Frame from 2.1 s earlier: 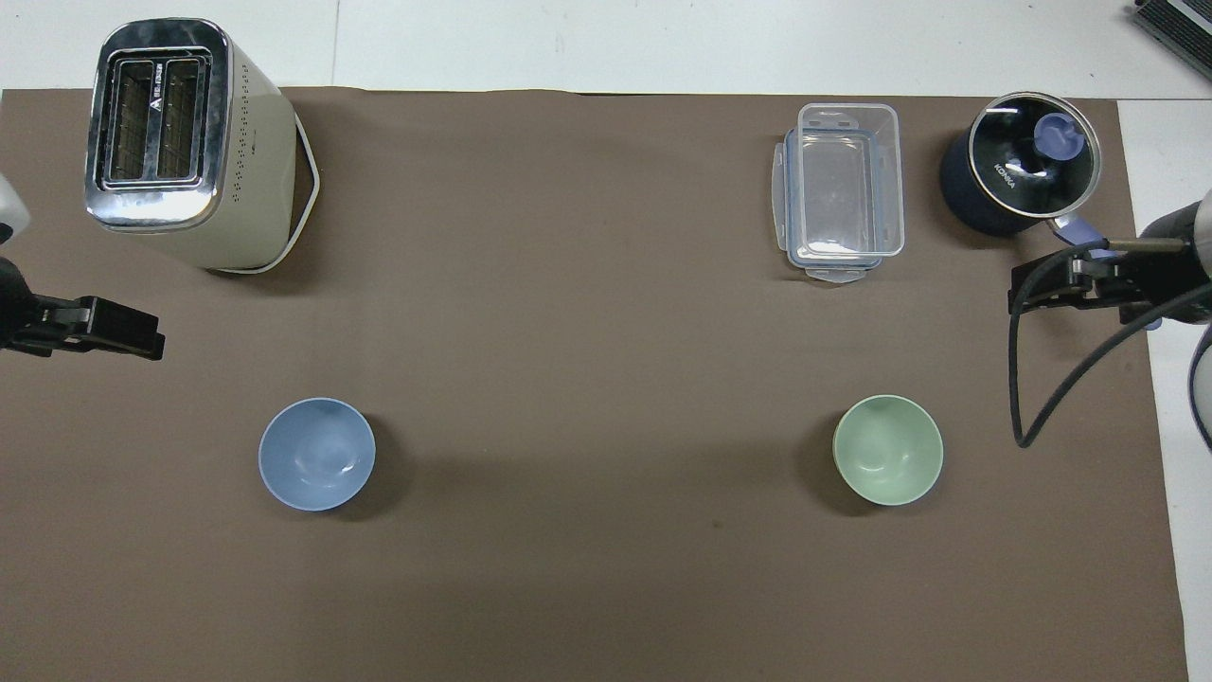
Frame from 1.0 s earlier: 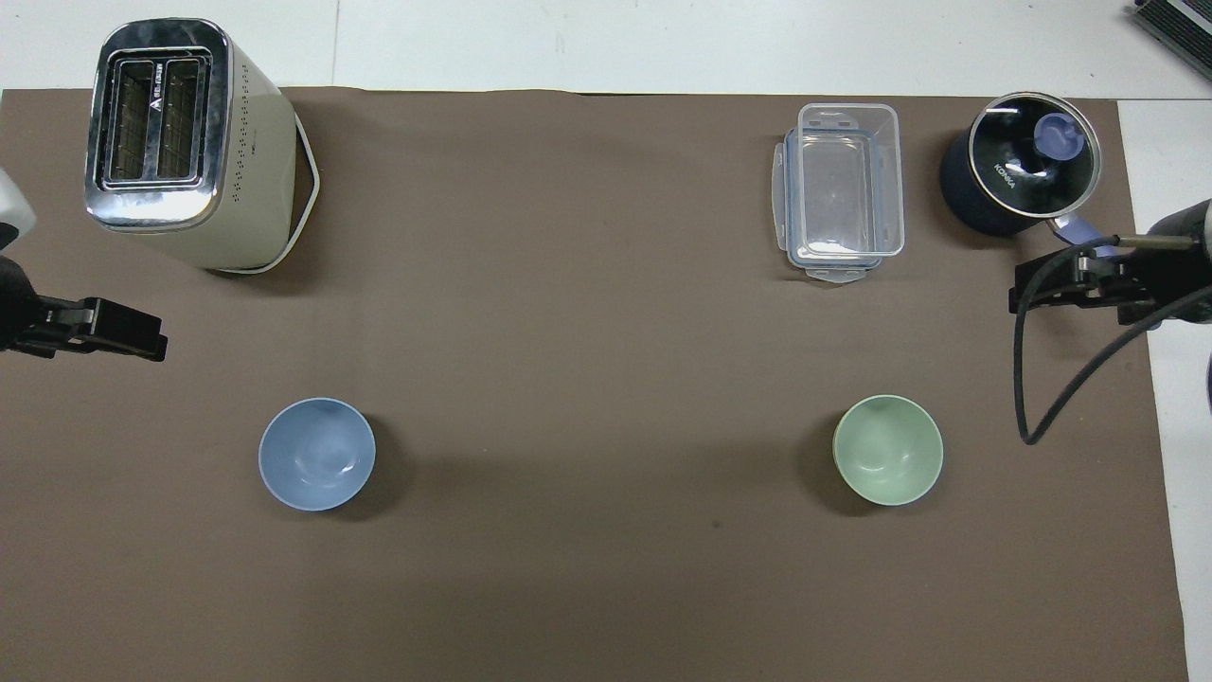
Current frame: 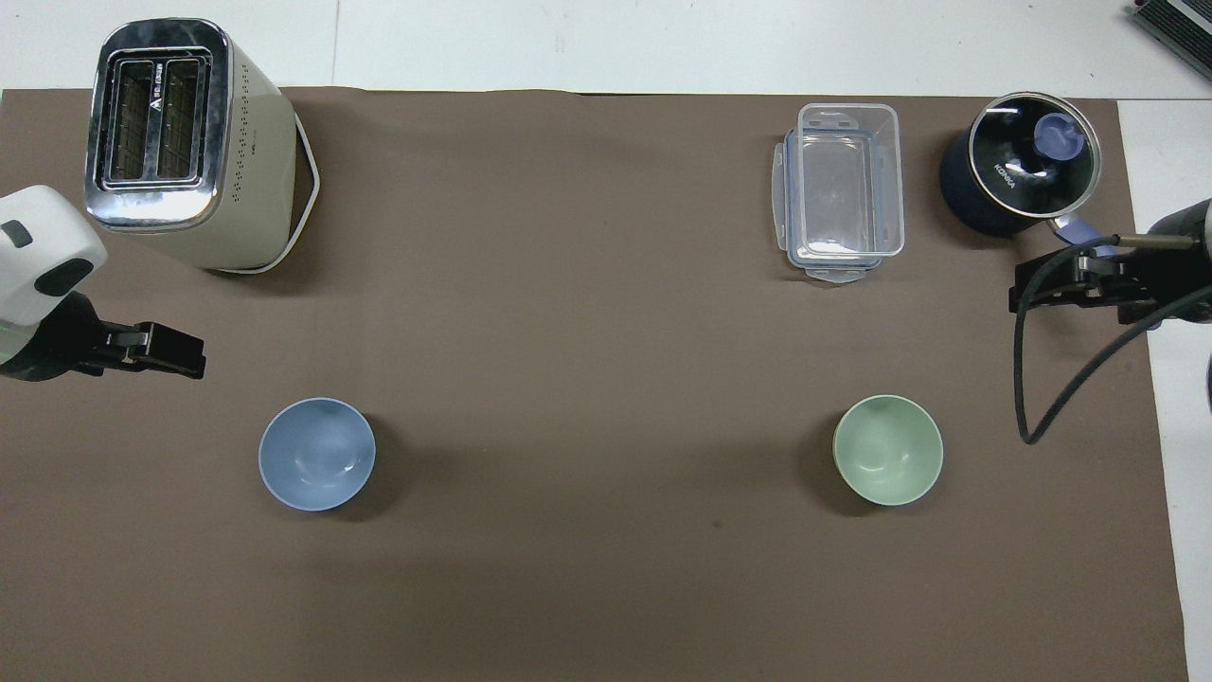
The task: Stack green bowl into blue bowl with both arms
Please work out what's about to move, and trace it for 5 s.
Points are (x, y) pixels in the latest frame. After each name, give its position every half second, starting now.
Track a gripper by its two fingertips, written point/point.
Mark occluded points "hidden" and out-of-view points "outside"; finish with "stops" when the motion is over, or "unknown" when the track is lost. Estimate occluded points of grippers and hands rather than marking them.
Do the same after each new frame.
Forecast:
blue bowl: (316, 455) (316, 455) (316, 455) (316, 455) (319, 445) (319, 421) (354, 417) (451, 431) (530, 456) stops
robot's left gripper: (193, 363)/(96, 363) (229, 380)/(143, 374) (270, 402)/(194, 396) (308, 423)/(239, 417) (295, 423)/(282, 421) (274, 404)/(269, 403) (296, 398)/(291, 398) (407, 412)/(402, 412) (500, 438)/(495, 437) (496, 416)/(450, 412) (396, 343)/(324, 348)

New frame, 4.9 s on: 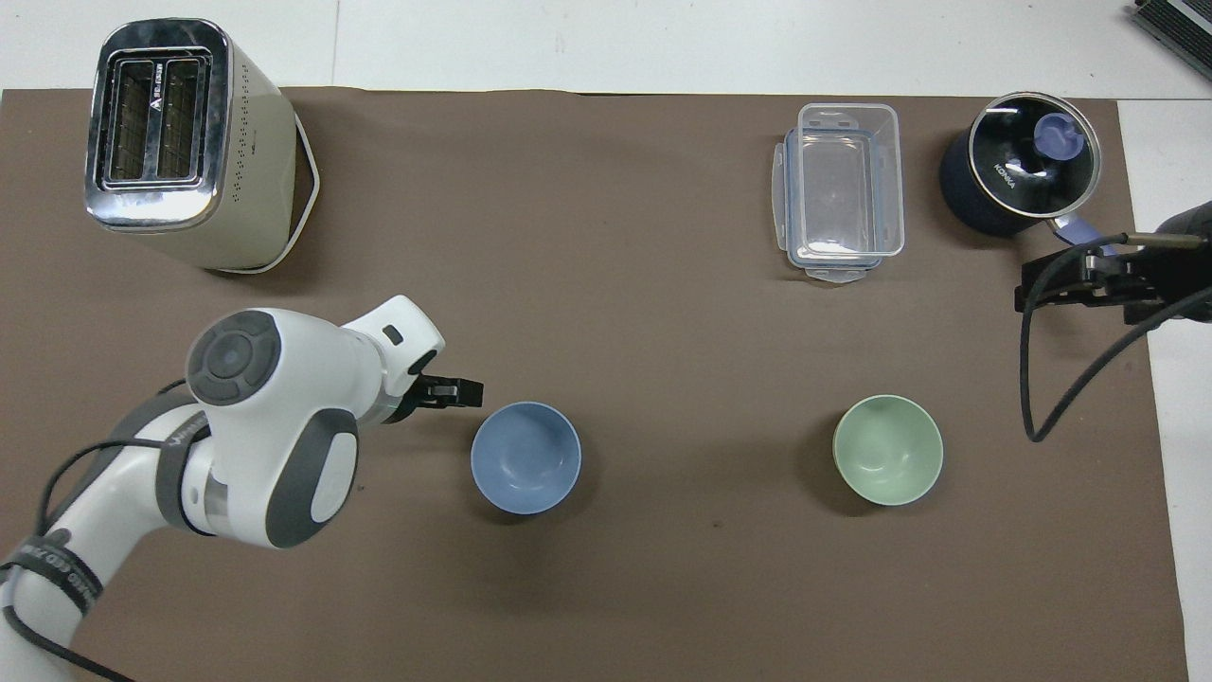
green bowl: (888, 449) (888, 449) (888, 449) (888, 449) (888, 449) (883, 433) (859, 439) (754, 444) (608, 457) (532, 457) (518, 458)
robot's left gripper: (414, 351)/(343, 355) (256, 307)/(169, 310) (189, 300)/(86, 300) stops
robot's right gripper: (1128, 310)/(1024, 300) (1093, 342)/(998, 332) (1040, 395)/(962, 388) (989, 426)/(920, 420) (971, 426)/(920, 426) (936, 428)/(928, 428) (898, 436)/(895, 436) (775, 440)/(771, 440) (669, 453)/(665, 453) (588, 454)/(584, 454) (579, 455)/(576, 455)

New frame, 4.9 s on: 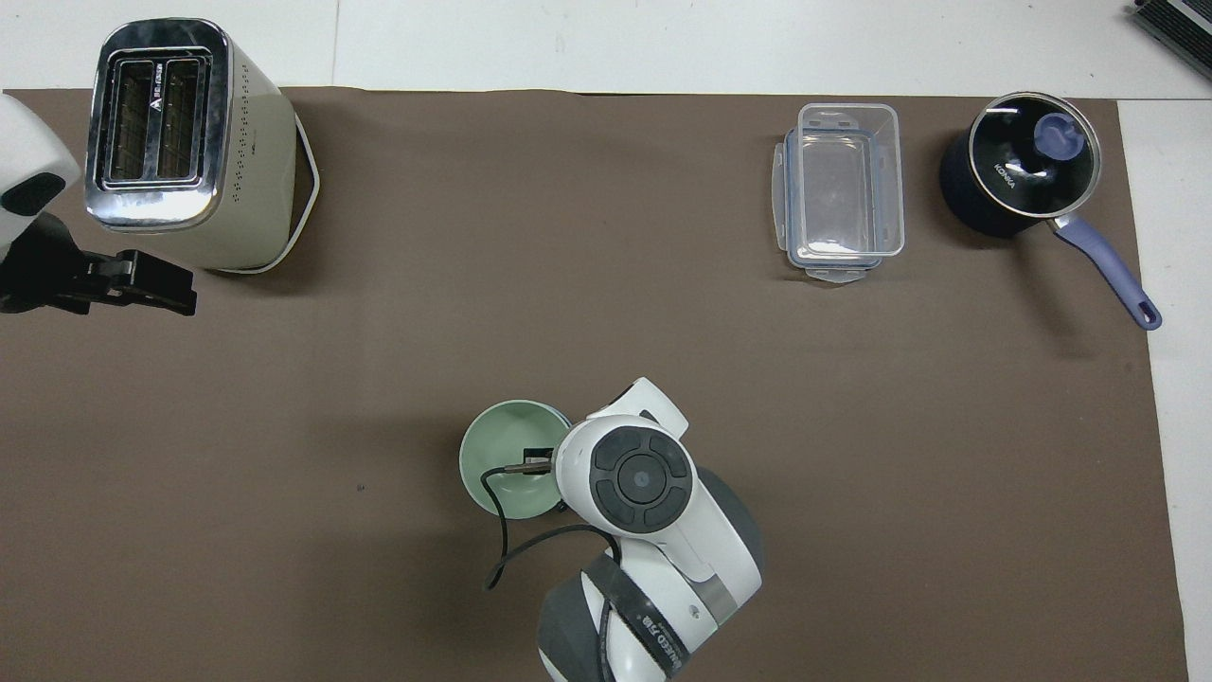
robot's right gripper: (578, 457)/(574, 457) (585, 451)/(581, 451) (589, 446)/(570, 445) (656, 415)/(592, 407) (871, 365)/(787, 348) (1068, 291)/(971, 277) (1115, 274)/(1006, 259) (1124, 301)/(1013, 287) (1118, 314)/(1008, 301) (1113, 318)/(1004, 304) (1105, 311)/(998, 297)

